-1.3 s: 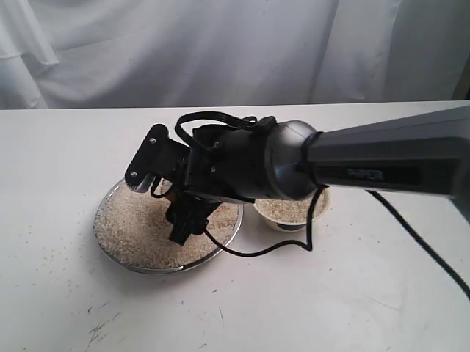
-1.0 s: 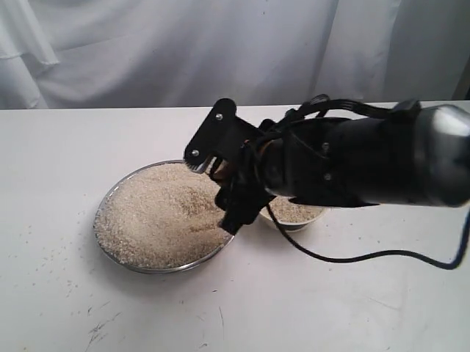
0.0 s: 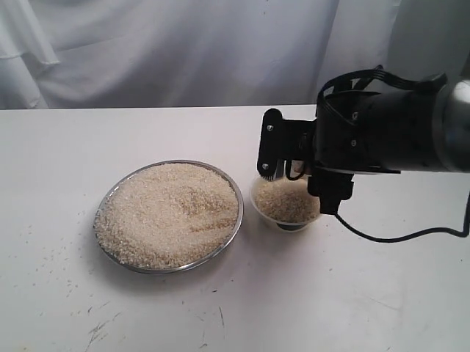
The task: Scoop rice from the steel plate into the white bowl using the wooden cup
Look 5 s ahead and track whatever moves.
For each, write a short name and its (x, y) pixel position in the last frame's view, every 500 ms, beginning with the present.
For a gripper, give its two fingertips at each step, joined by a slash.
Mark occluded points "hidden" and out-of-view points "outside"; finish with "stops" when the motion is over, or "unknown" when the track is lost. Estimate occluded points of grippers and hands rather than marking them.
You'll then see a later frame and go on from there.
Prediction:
brown wooden cup: (305, 163) (304, 166) (303, 169) (303, 172) hidden hidden hidden hidden hidden hidden (317, 137)
robot's right gripper: (329, 175)/(335, 124) (323, 186)/(323, 137) (323, 179)/(318, 132) (329, 180)/(320, 132) (335, 178)/(323, 132) (332, 177)/(318, 131) (337, 174)/(320, 129) (339, 170)/(318, 126) (336, 166)/(311, 124) (337, 158)/(309, 117) (337, 149)/(305, 111)

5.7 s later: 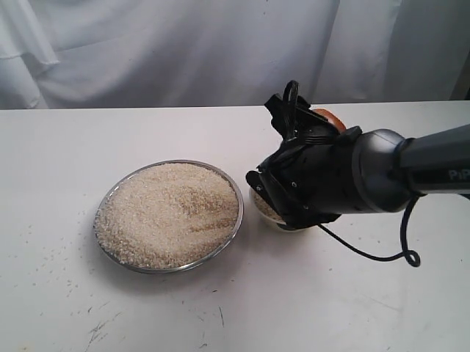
brown wooden cup: (321, 138) (313, 140) (304, 143) (296, 145) (314, 194) (323, 187) (312, 194) (301, 215) (282, 254) (264, 268) (258, 257)
robot's right gripper: (339, 148)/(304, 112) (317, 150)/(302, 100) (283, 170)/(302, 117) (283, 181)/(322, 136) (285, 224)/(327, 181) (287, 209)/(332, 173) (282, 216)/(325, 187) (280, 216)/(327, 191) (262, 280)/(296, 237) (247, 295)/(277, 250) (240, 283)/(271, 239)

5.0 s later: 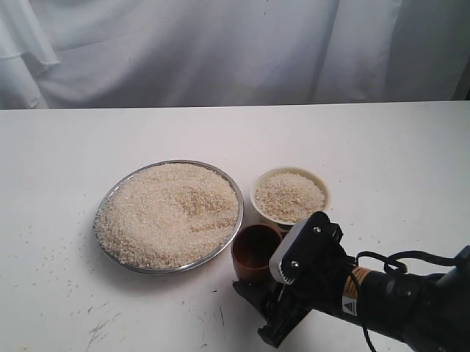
brown wooden cup: (258, 257) (258, 257) (261, 266) (264, 267) stops
robot's right gripper: (240, 283)/(271, 239) (241, 284)/(271, 241) (239, 285)/(272, 239) (240, 277)/(277, 234) (238, 271)/(275, 227) (240, 244)/(280, 201) (262, 218)/(285, 198) (289, 186)/(289, 186) (310, 160)/(310, 160) (320, 149)/(320, 149) outside

